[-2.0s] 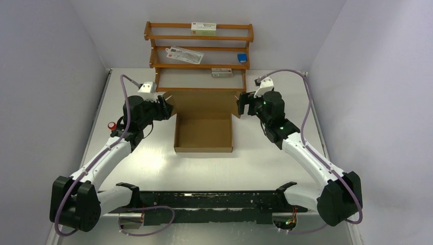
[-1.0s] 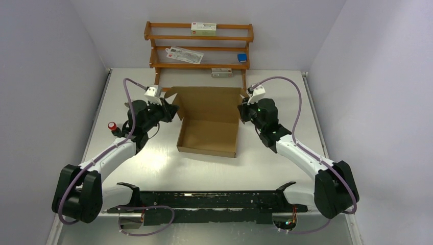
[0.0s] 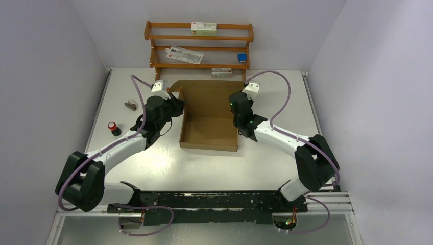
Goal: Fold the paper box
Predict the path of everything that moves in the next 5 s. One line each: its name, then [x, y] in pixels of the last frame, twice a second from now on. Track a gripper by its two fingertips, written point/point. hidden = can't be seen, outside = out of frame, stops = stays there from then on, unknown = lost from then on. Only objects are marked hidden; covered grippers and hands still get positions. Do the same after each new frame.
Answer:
brown cardboard box: [209, 116] [210, 116] [209, 122] [207, 122] [207, 122] [207, 122] [207, 122] [207, 123] [207, 126] [207, 129] [207, 131]
robot's left gripper: [185, 102]/[186, 102] [184, 104]/[185, 104] [184, 119]/[184, 119] [179, 132]/[185, 132] [161, 126]/[177, 123] [156, 92]/[174, 89] [170, 101]/[184, 100] [174, 120]/[184, 119] [174, 127]/[183, 126] [175, 135]/[182, 133] [171, 128]/[181, 126]
robot's right gripper: [239, 100]/[240, 101] [238, 106]/[240, 106] [233, 118]/[239, 119] [231, 124]/[247, 126] [237, 122]/[257, 123] [239, 92]/[260, 93] [231, 104]/[249, 104] [230, 122]/[247, 122] [229, 126]/[245, 126] [229, 130]/[243, 132] [229, 126]/[242, 127]

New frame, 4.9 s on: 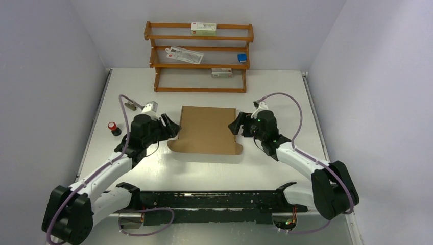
brown cardboard box: [207, 131] [207, 131] [207, 131] [207, 131] [207, 131] [207, 131] [205, 129] [197, 129] [196, 126] [197, 125] [198, 123]
robot's left gripper: [171, 129]/[180, 127] [175, 138]/[182, 136] [165, 122]/[178, 121] [144, 113]/[164, 116] [138, 117]/[159, 119] [139, 117]/[159, 119] [139, 117]/[158, 119] [127, 101]/[150, 103] [129, 100]/[151, 102] [136, 106]/[157, 108] [139, 107]/[160, 110]
robot's right gripper: [229, 125]/[243, 126] [231, 137]/[242, 138] [219, 134]/[233, 127] [204, 158]/[212, 139] [204, 158]/[207, 140] [207, 148]/[207, 143] [206, 141]/[206, 141] [197, 132]/[197, 132] [200, 115]/[200, 115] [198, 113]/[198, 110] [204, 118]/[207, 103]

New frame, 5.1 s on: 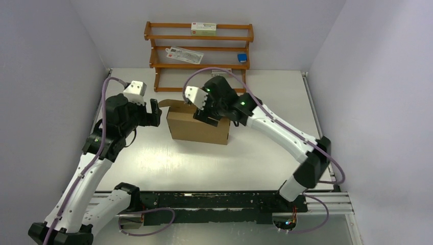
robot's left gripper: [140, 107]/[161, 110] [145, 98]/[165, 103] [147, 96]/[166, 102] [153, 97]/[168, 104] [155, 92]/[168, 100] [155, 98]/[165, 104] [158, 101]/[164, 106] [162, 104]/[165, 106] [162, 105]/[164, 106] [164, 106]/[165, 106] [166, 109]/[166, 109]
robot's right gripper: [207, 118]/[212, 102] [227, 112]/[239, 101] [234, 110]/[237, 108] [235, 105]/[235, 105] [233, 104]/[233, 103] [233, 105]/[233, 105] [233, 105]/[233, 105] stops

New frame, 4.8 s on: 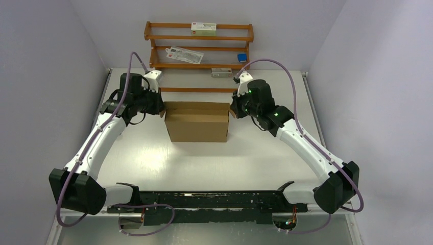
robot's left gripper: [166, 107]/[166, 107] [166, 109]/[166, 109] [166, 110]/[167, 110] [166, 110]/[167, 110] [167, 109]/[167, 109] [166, 109]/[167, 109] [164, 108]/[165, 108] [164, 108]/[165, 108] [164, 111]/[165, 111] [164, 116]/[167, 116] [158, 117]/[174, 116]
robot's right gripper: [231, 107]/[231, 107] [229, 108]/[229, 108] [229, 108]/[229, 108] [229, 108]/[229, 108] [229, 108]/[229, 108] [228, 109]/[228, 109] [226, 109]/[226, 109] [226, 109]/[226, 109] [226, 112]/[226, 112] [226, 114]/[227, 114] [216, 116]/[234, 115]

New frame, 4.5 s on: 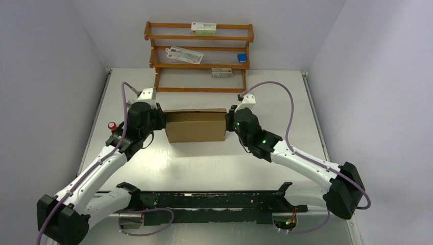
robot's left gripper: [163, 116]/[167, 116] [157, 116]/[174, 116] [151, 111]/[166, 106] [160, 116]/[170, 111] [163, 116]/[168, 113] [163, 117]/[167, 114] [162, 122]/[168, 119] [165, 121]/[169, 118] stops
robot's right gripper: [225, 115]/[227, 115] [216, 116]/[234, 115] [228, 102]/[243, 109] [226, 104]/[237, 111] [225, 111]/[232, 115] [224, 113]/[230, 117] [224, 116]/[229, 118] [228, 119]/[231, 121] stops

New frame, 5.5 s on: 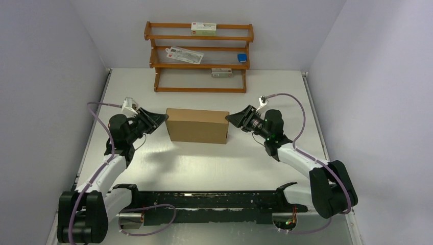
brown cardboard box: [198, 126] [197, 125] [197, 125] [197, 125] [196, 127] [196, 129] [196, 131] [197, 133] [201, 134] [200, 136] [200, 138]
robot's left gripper: [164, 118]/[167, 116] [155, 114]/[164, 109] [137, 111]/[156, 108] [124, 115]/[146, 112] [123, 116]/[145, 113] [122, 116]/[144, 112] [119, 115]/[142, 112] [116, 116]/[139, 111] [116, 116]/[138, 111] [116, 116]/[139, 111] [125, 116]/[147, 114]
robot's right gripper: [227, 117]/[231, 119] [225, 109]/[237, 109] [212, 108]/[222, 95] [194, 126]/[197, 108] [194, 127]/[196, 109] [194, 130]/[194, 115] [192, 131]/[191, 117] [196, 143]/[194, 131] [199, 149]/[198, 132] [200, 169]/[198, 148] [197, 145]/[208, 128]

